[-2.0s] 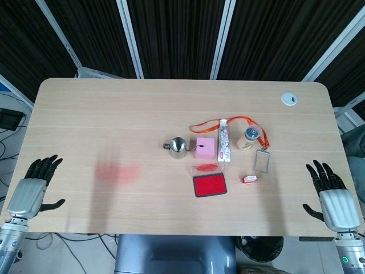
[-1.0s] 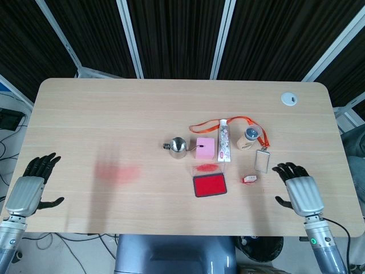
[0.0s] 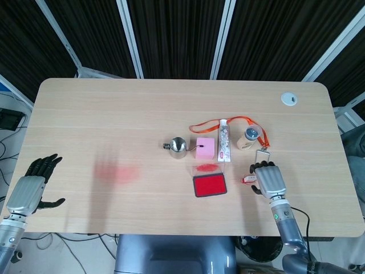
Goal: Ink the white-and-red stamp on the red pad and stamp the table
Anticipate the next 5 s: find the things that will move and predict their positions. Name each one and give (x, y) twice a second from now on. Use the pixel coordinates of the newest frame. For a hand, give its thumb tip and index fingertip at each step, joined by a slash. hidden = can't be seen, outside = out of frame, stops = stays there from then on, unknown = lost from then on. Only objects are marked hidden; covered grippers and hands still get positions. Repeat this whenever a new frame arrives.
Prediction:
white-and-red stamp: (249, 179) (249, 179) (249, 179) (249, 179) (249, 179) (250, 179) (243, 183) (226, 192) (213, 188) (209, 186) (211, 184)
right robot hand: (253, 186)/(251, 172) (250, 185)/(249, 173) (248, 184)/(247, 175) (248, 183)/(247, 175) (248, 183)/(248, 176) (247, 182)/(248, 176) (240, 186)/(240, 180) (224, 195)/(223, 188) (210, 192)/(209, 185) (207, 189)/(206, 182) (208, 188)/(208, 181)

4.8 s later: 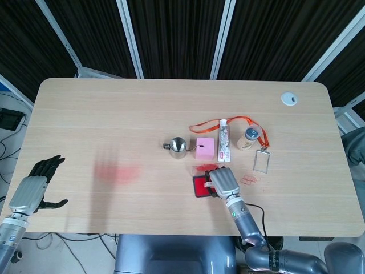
white-and-red stamp: (211, 184) (210, 184) (210, 185) (211, 186) (212, 186) (216, 184) (226, 180) (246, 179) (252, 181) stops
right robot hand: (209, 188)/(208, 181) (208, 187)/(208, 180) (208, 188)/(208, 181) (209, 189)/(209, 182) (210, 190)/(209, 183) (213, 187)/(212, 180) (223, 184)/(222, 177) (243, 183)/(244, 176) (248, 184)/(249, 177) stops

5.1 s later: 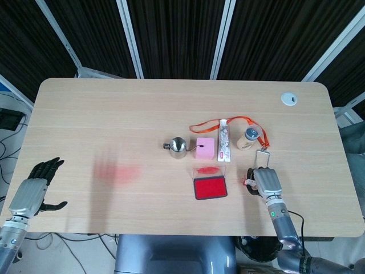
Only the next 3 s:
right robot hand: (248, 186)/(249, 179) (249, 186)/(249, 179) (250, 186)/(250, 179) (250, 186)/(250, 180) (250, 188)/(250, 178) (251, 192)/(249, 170) (251, 195)/(249, 163)

